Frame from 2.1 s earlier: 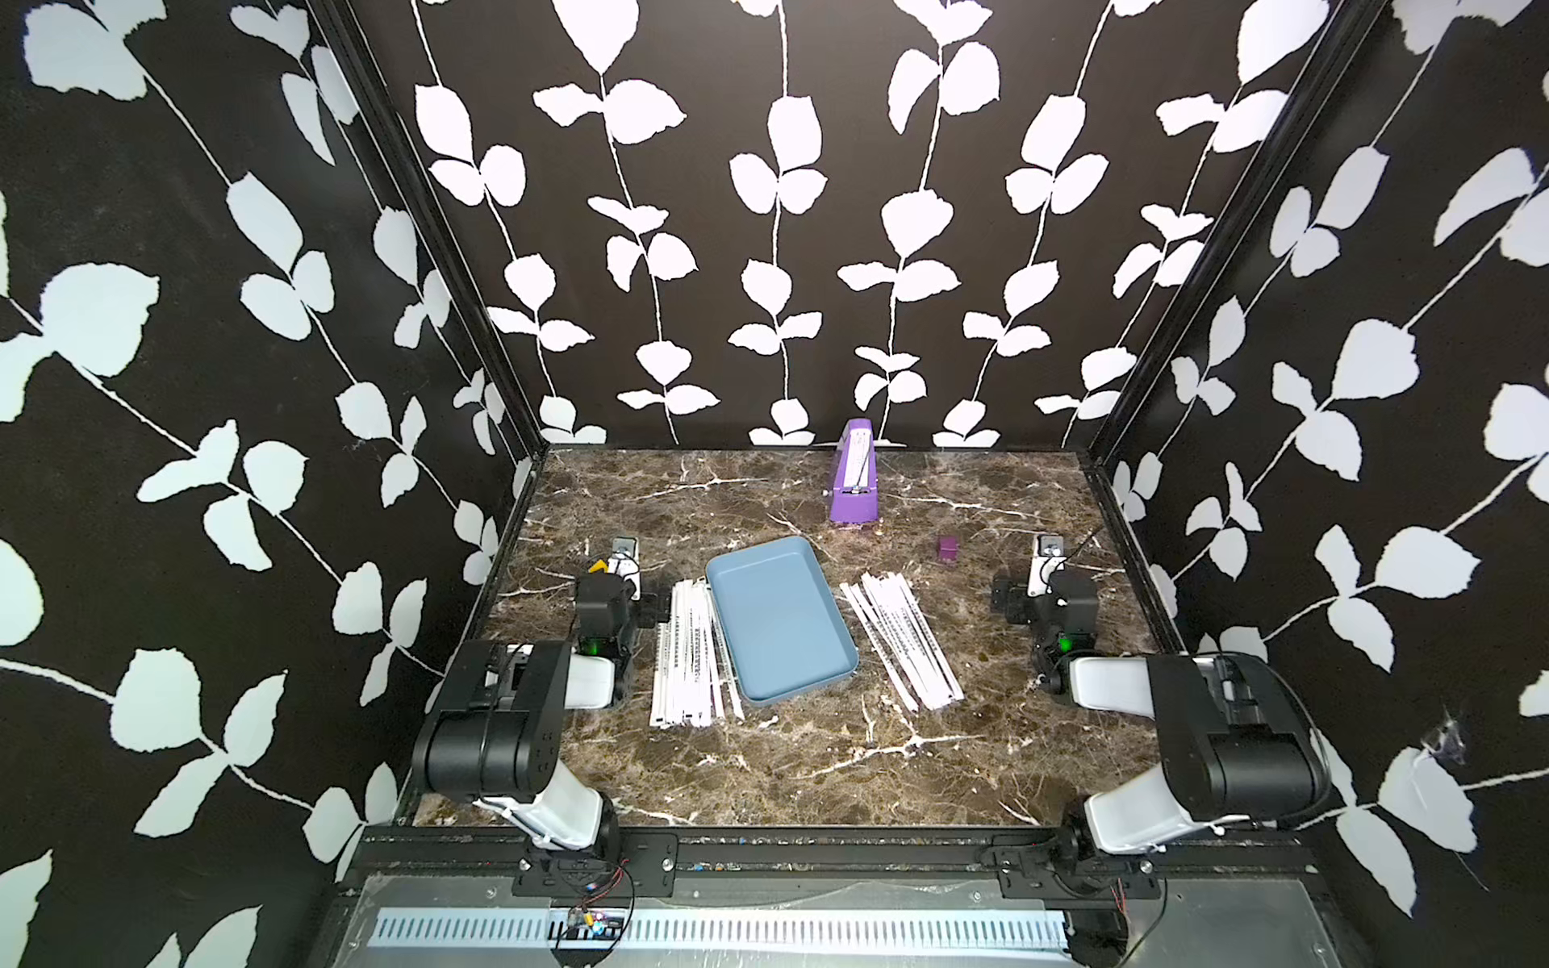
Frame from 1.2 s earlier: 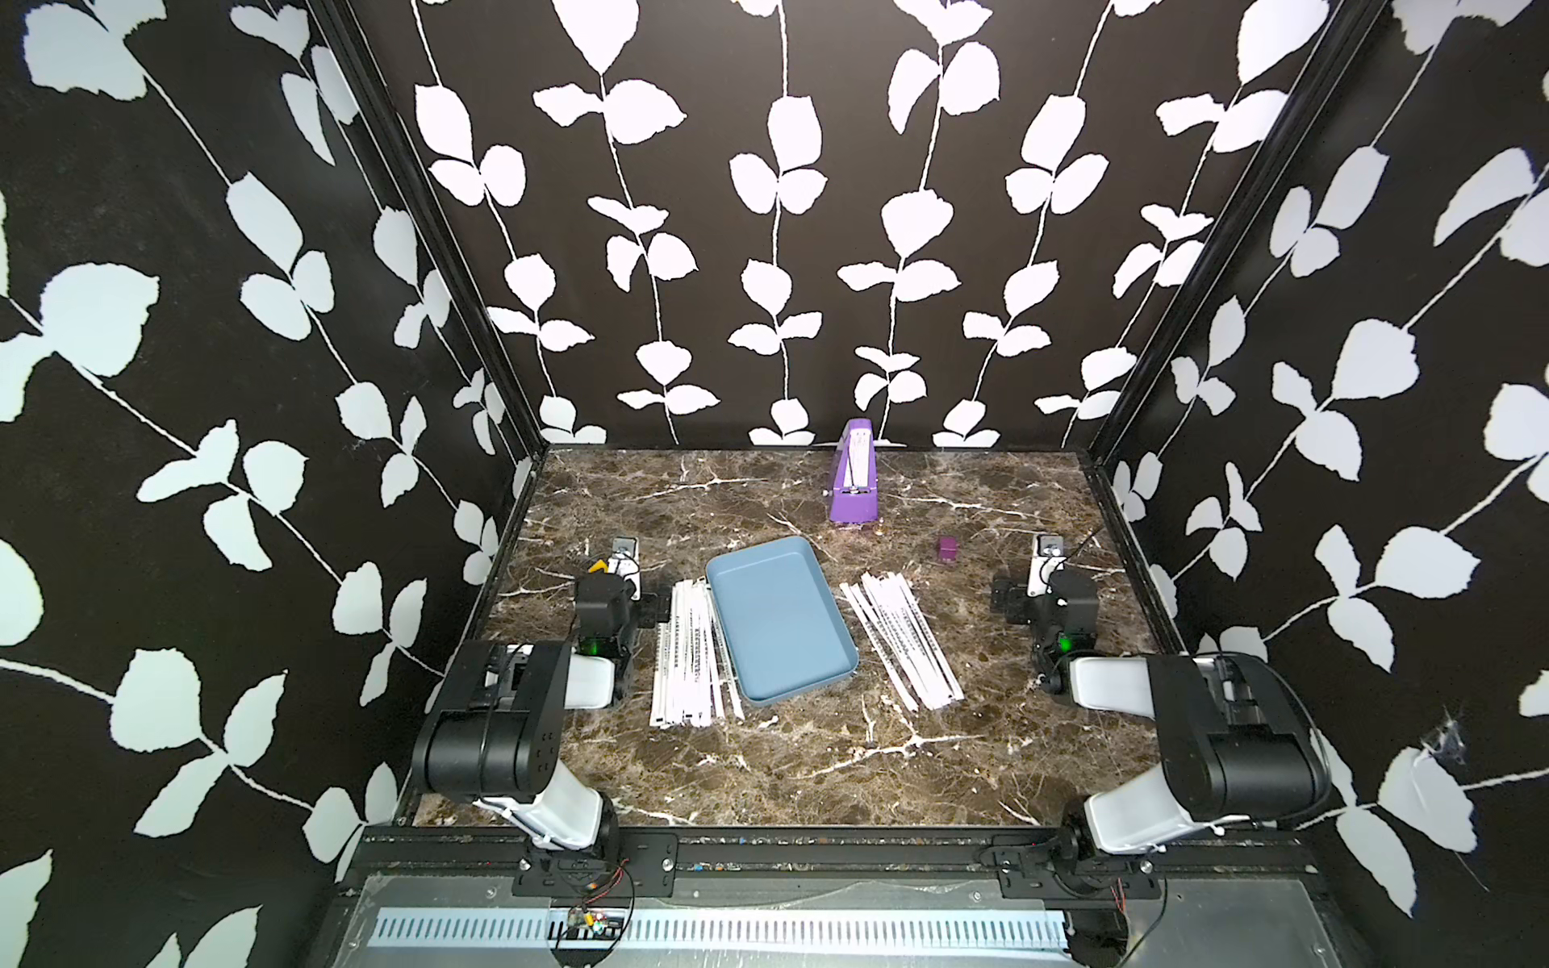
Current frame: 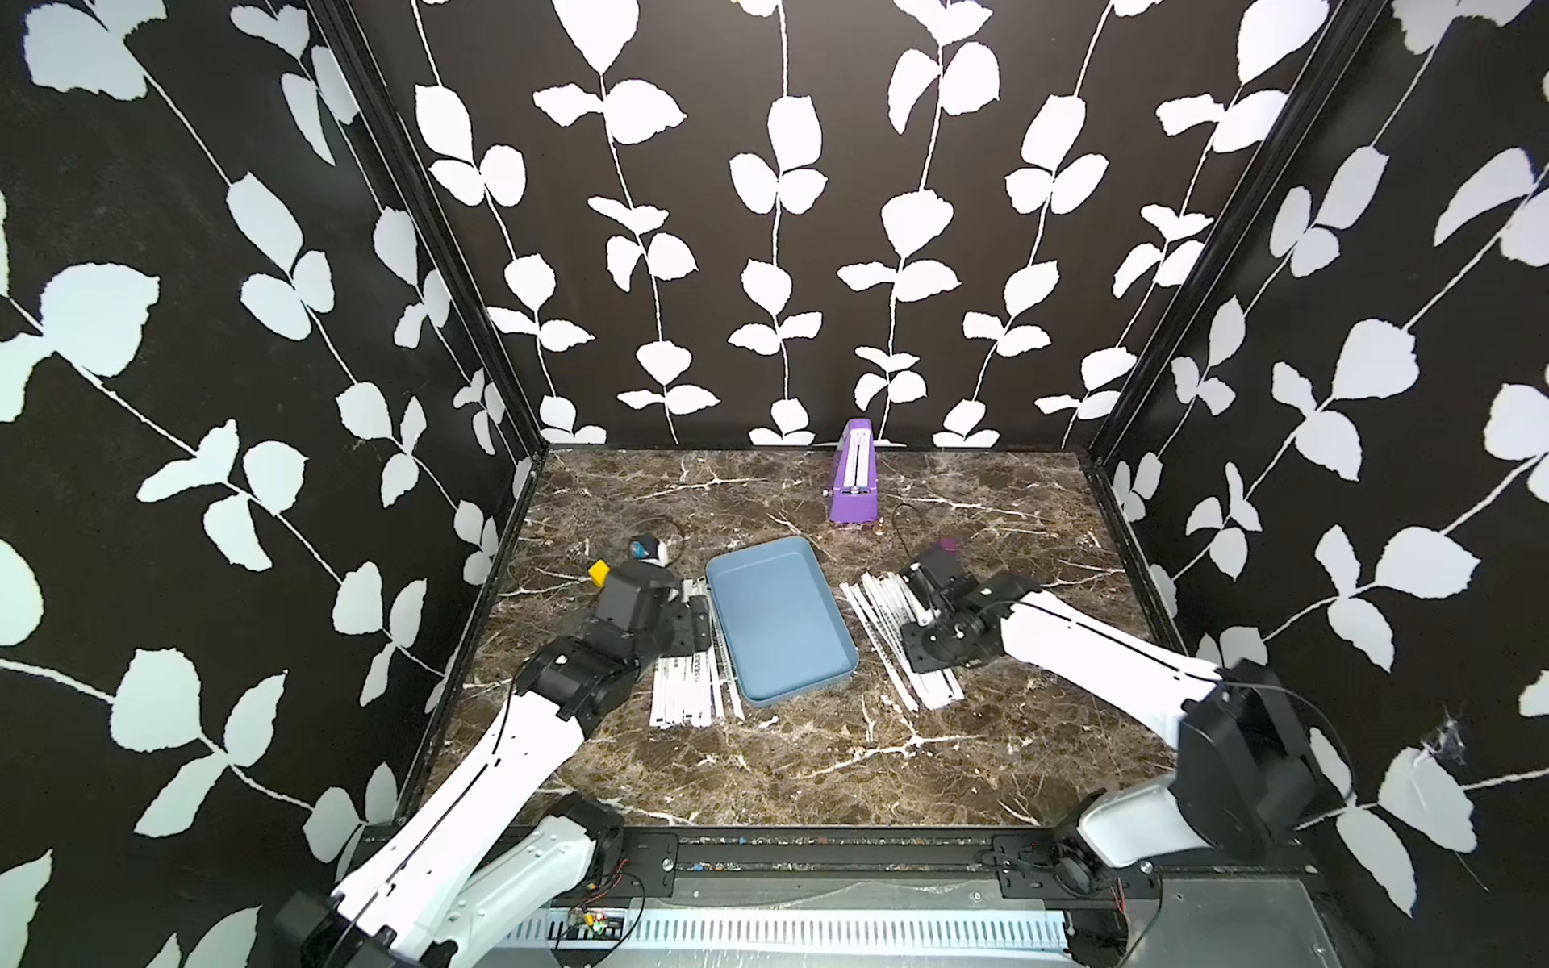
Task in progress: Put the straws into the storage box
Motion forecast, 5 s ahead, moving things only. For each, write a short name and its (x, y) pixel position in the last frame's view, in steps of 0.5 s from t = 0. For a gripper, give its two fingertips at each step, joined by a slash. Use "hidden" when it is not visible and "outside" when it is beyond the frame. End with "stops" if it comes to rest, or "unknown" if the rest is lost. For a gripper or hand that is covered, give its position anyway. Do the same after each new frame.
white wrapped straw: (879, 646) (879, 646) (876, 646) (865, 647) (803, 638) (743, 630) (741, 633) (741, 634) (742, 634) (753, 636) (758, 636)
robot's left gripper: (649, 611)/(704, 606) (667, 626)/(720, 619) (673, 629)/(725, 621) (680, 626)/(728, 620) (647, 632)/(691, 621) (633, 639)/(676, 626) (645, 651)/(680, 642) (661, 650)/(684, 643) (677, 655)/(699, 650) (686, 650)/(710, 646) (699, 651)/(715, 649)
robot's right gripper: (914, 657)/(926, 654) (877, 655)/(888, 652) (878, 656)/(882, 654) (885, 657)/(885, 657) (773, 624)/(773, 624) (748, 647)/(748, 647) (750, 658)/(750, 658) (742, 658)/(753, 656) (811, 620)/(824, 621) (851, 635)/(863, 636) (851, 634)/(866, 637)

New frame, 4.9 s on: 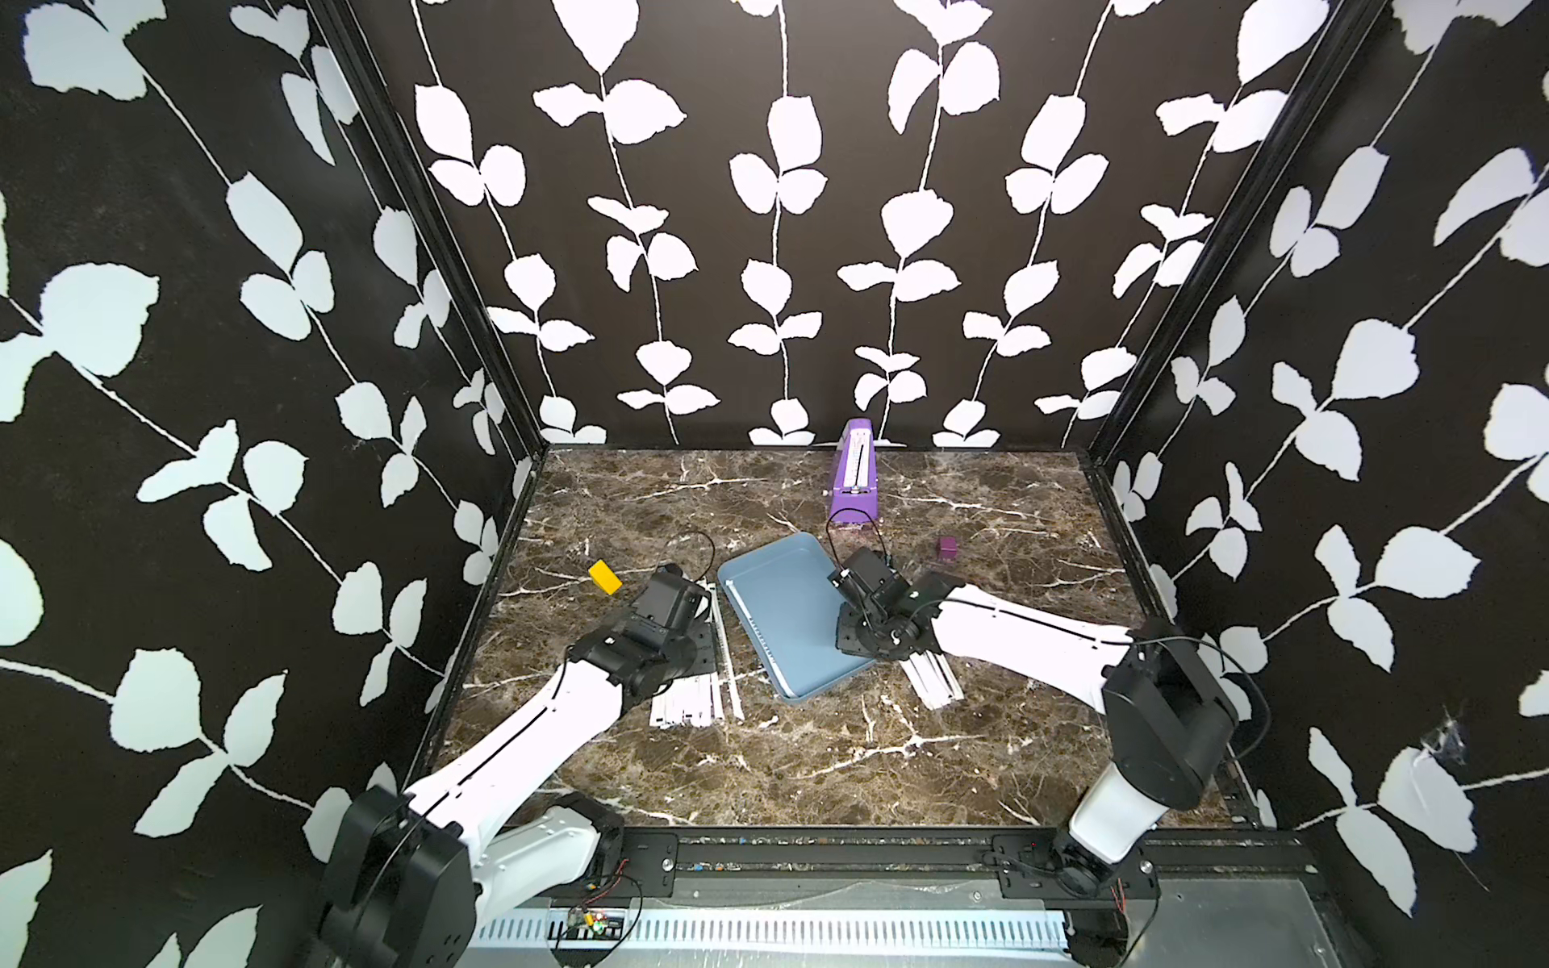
white wrapped straw: (724, 651) (724, 651) (723, 651) (722, 653) (717, 650) (713, 636) (739, 622) (753, 628) stops
robot's left gripper: (692, 649)/(711, 646) (710, 654)/(723, 653) (720, 654)/(730, 653) (724, 657)/(730, 656) (721, 660)/(722, 660) (710, 637)/(710, 637) (742, 620)/(742, 620) (754, 629)/(754, 629) (754, 631)/(754, 631) (746, 636)/(755, 633) (742, 614)/(757, 610)
robot's right gripper: (849, 637)/(864, 640) (875, 612)/(891, 612) (880, 608)/(897, 607) (873, 603)/(890, 599) (851, 605)/(872, 600) (850, 613)/(866, 609) (837, 649)/(860, 645) (852, 620)/(879, 618) (851, 619)/(877, 617) (848, 618)/(874, 615) (860, 614)/(880, 611)

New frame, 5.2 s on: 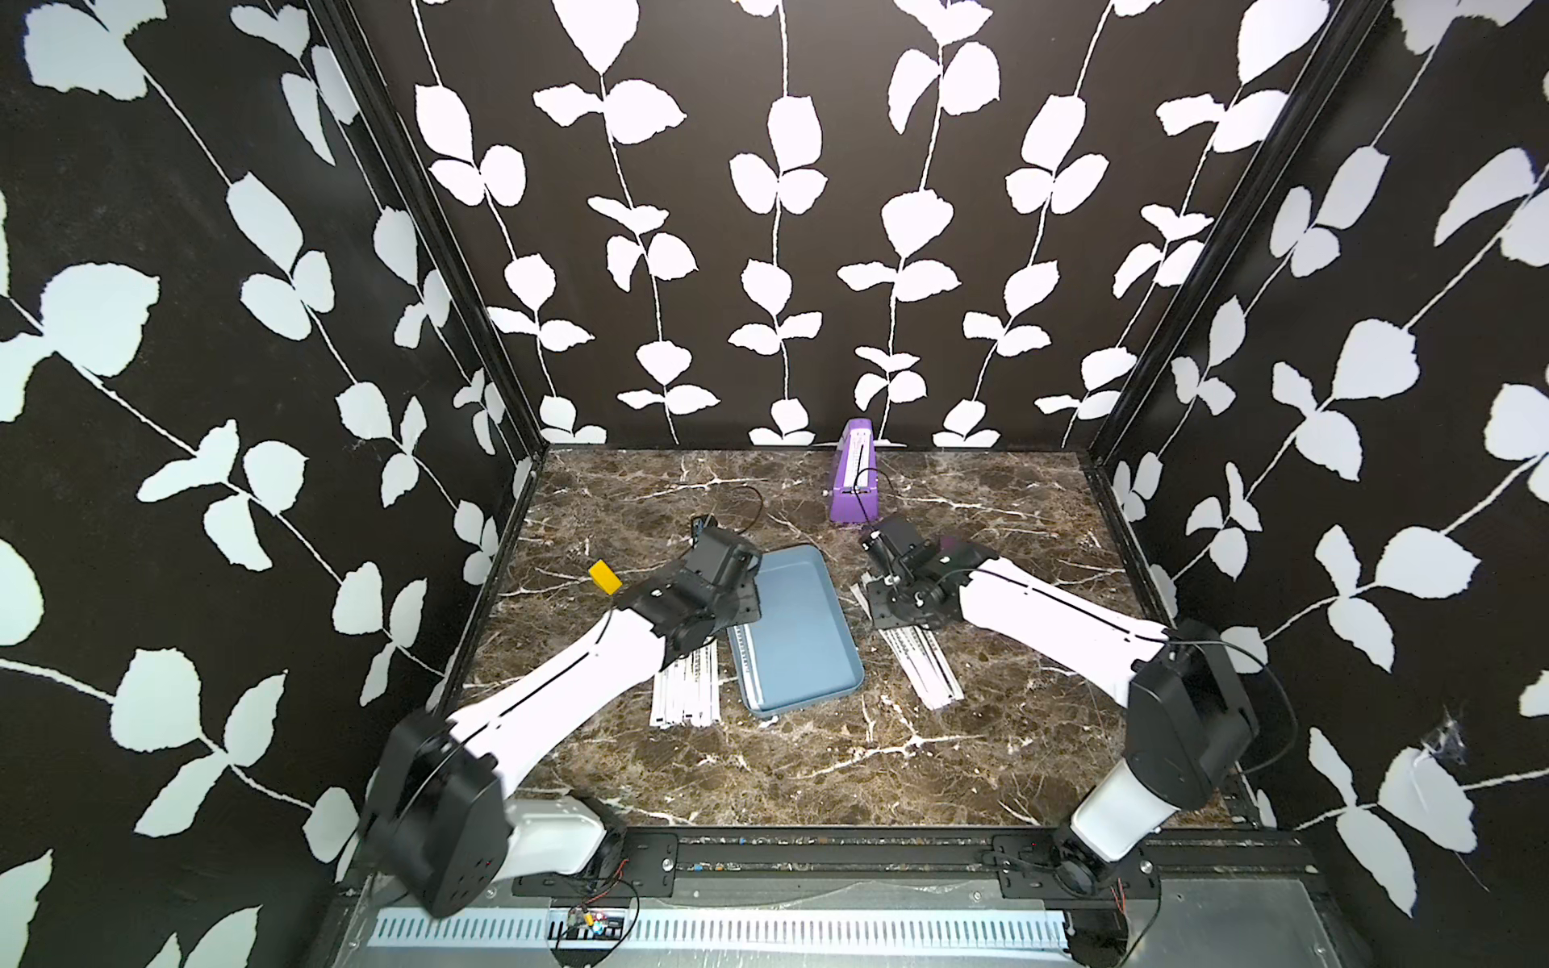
white wrapped straw: (929, 636) (929, 636) (929, 636) (932, 636) (860, 635) (789, 634) (764, 638) stops
robot's left gripper: (722, 597)/(752, 591) (667, 625)/(719, 621) (680, 623)/(728, 619) (684, 626)/(731, 621) (676, 632)/(721, 626) (659, 649)/(696, 639) (666, 658)/(701, 649) (669, 657)/(703, 647) (666, 661)/(697, 653) (638, 667)/(657, 661) (644, 666)/(659, 663)
robot's right gripper: (884, 611)/(896, 609) (910, 640)/(919, 636) (926, 632)/(939, 630) (931, 638)/(938, 637) (929, 628)/(931, 627) (773, 622)/(773, 622) (759, 640)/(759, 640) (754, 645)/(757, 645) (752, 641)/(767, 640) (788, 616)/(808, 614) (796, 631)/(814, 628)

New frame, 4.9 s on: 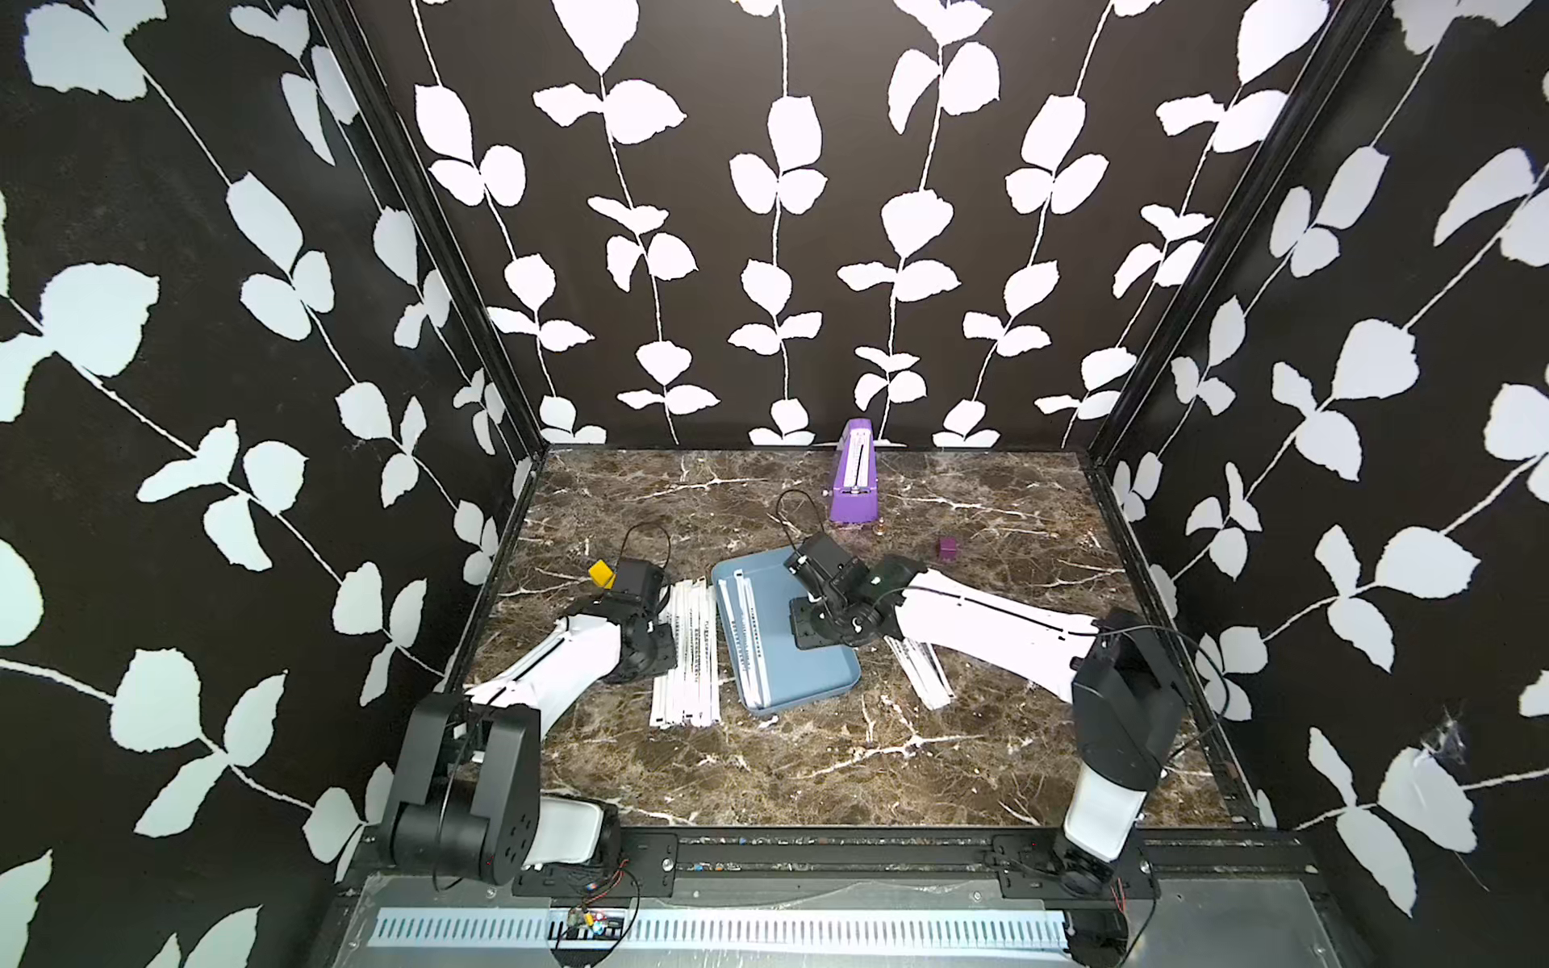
white wrapped straw: (661, 656) (656, 657) (646, 658) (702, 622) (774, 607) (778, 630) (769, 634) (762, 636) stops
robot's left gripper: (644, 666)/(658, 663) (651, 667)/(659, 665) (641, 667)/(642, 667) (669, 597)/(670, 597) (772, 615)/(773, 615) (772, 637)/(772, 637) (765, 639)/(766, 638) (758, 642)/(762, 642) (755, 620)/(769, 617) (666, 611)/(712, 606) (684, 632)/(727, 628)
robot's right gripper: (796, 631)/(814, 628) (793, 631)/(811, 628) (791, 629)/(809, 627) (811, 610)/(828, 609) (859, 600)/(876, 600) (857, 602)/(874, 602) (854, 601)/(871, 601) (854, 601)/(871, 601) (864, 603)/(881, 603) (896, 634)/(906, 631) (894, 654)/(904, 649)

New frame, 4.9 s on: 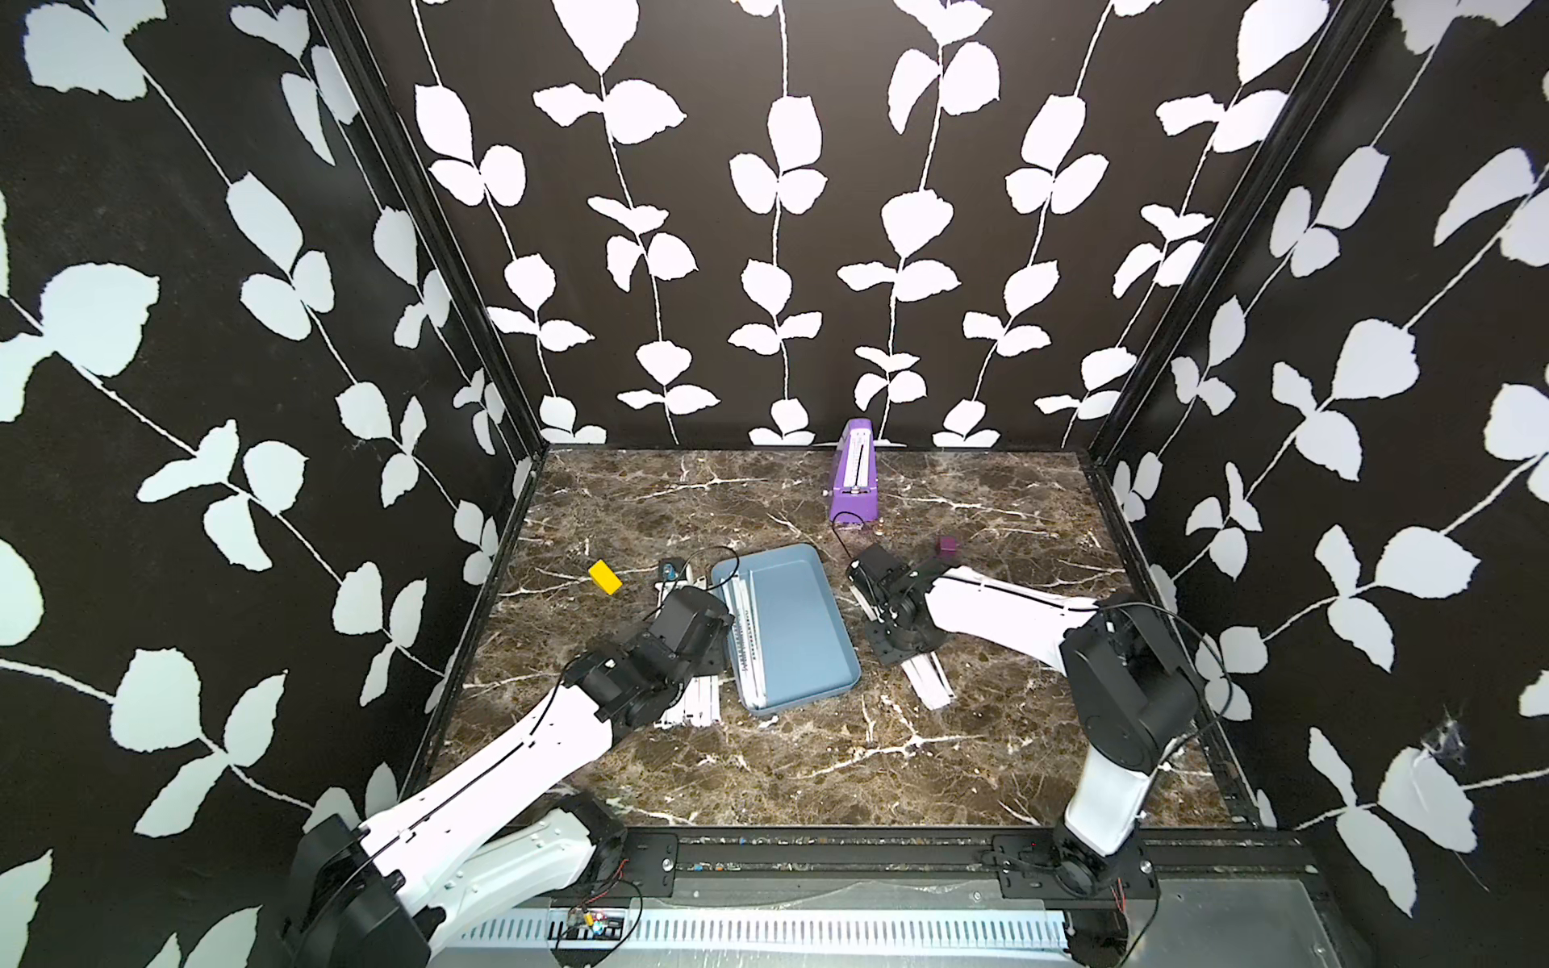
white wrapped straw: (893, 646) (891, 649) (864, 646) (871, 658) (871, 658) (846, 612) (780, 624) (763, 633) (756, 637) stops
robot's right gripper: (892, 652)/(905, 647) (895, 654)/(897, 653) (868, 667)/(870, 667) (872, 673)/(885, 670) (870, 671)/(877, 668) (869, 635)/(869, 635) (783, 647)/(783, 647) (763, 651)/(763, 651) (754, 654)/(754, 654) (749, 656)/(751, 656) (751, 646)/(766, 644)

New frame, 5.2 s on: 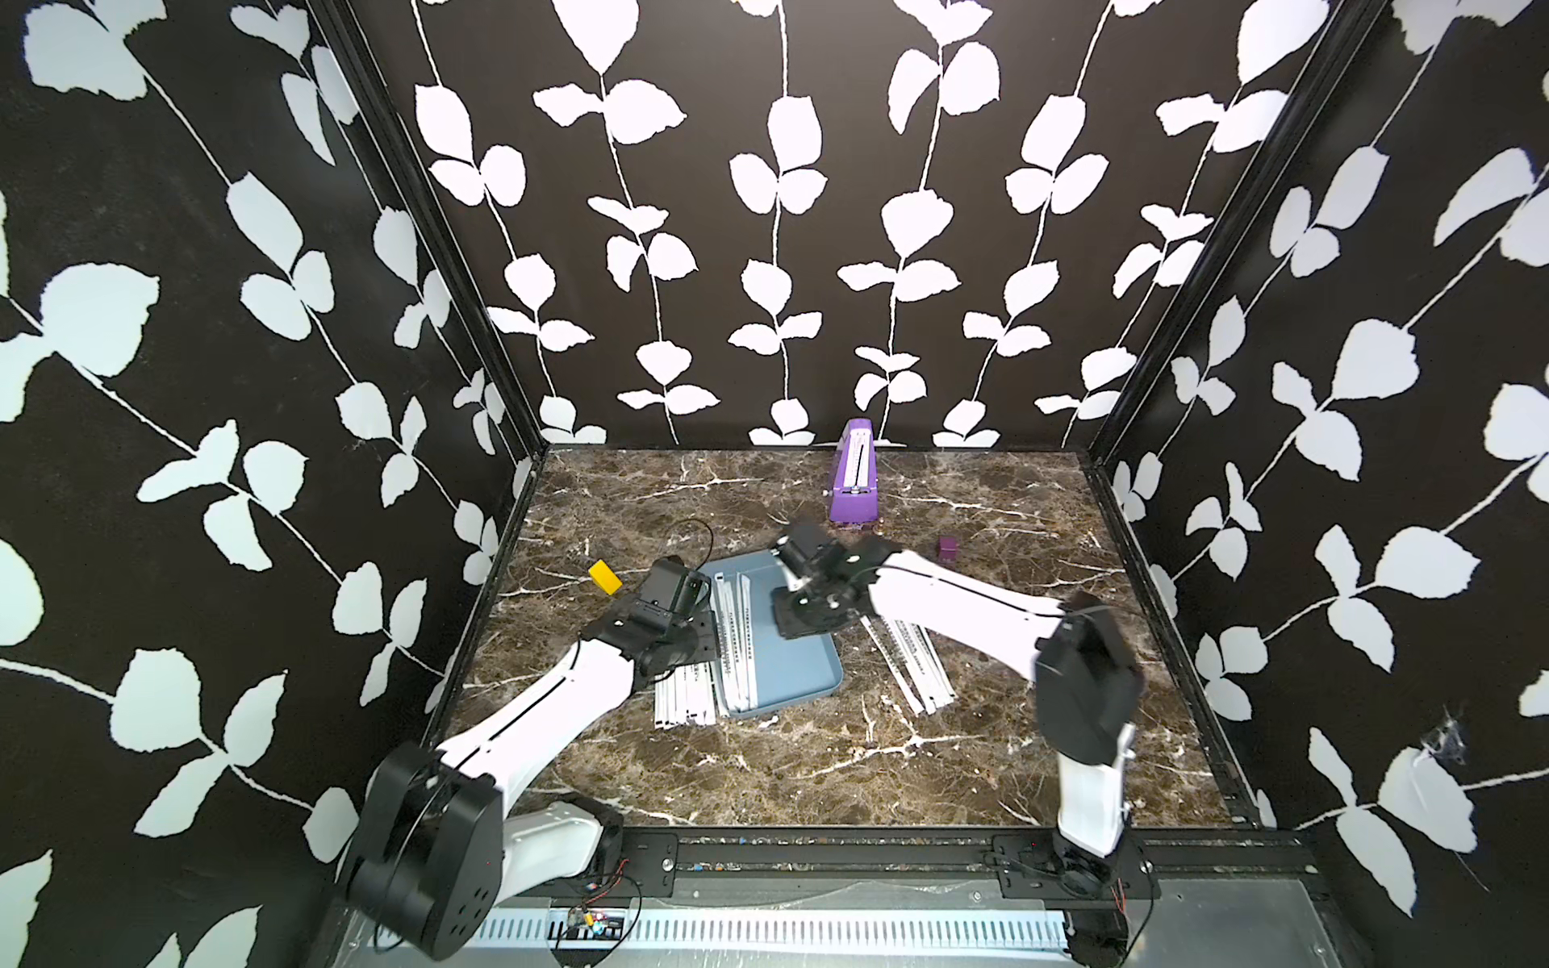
white wrapped straw: (883, 651) (883, 651) (883, 651) (882, 647) (835, 635) (765, 631) (757, 637) (755, 639) (758, 639) (769, 638) (782, 636)
robot's left gripper: (684, 640)/(715, 635) (657, 637)/(697, 635) (673, 633)/(712, 631) (678, 629)/(716, 627) (678, 627)/(715, 624) (668, 638)/(702, 633) (671, 648)/(701, 643) (660, 650)/(700, 644) (661, 650)/(707, 643) (645, 648)/(684, 640) (683, 651)/(708, 648)
robot's right gripper: (781, 625)/(794, 623) (879, 633)/(892, 628) (876, 641)/(886, 638) (880, 644)/(882, 643) (822, 617)/(822, 617) (764, 634)/(764, 634) (757, 638)/(757, 638) (752, 631)/(768, 628) (810, 623)/(835, 611) (847, 638)/(868, 629) (845, 619)/(870, 612)

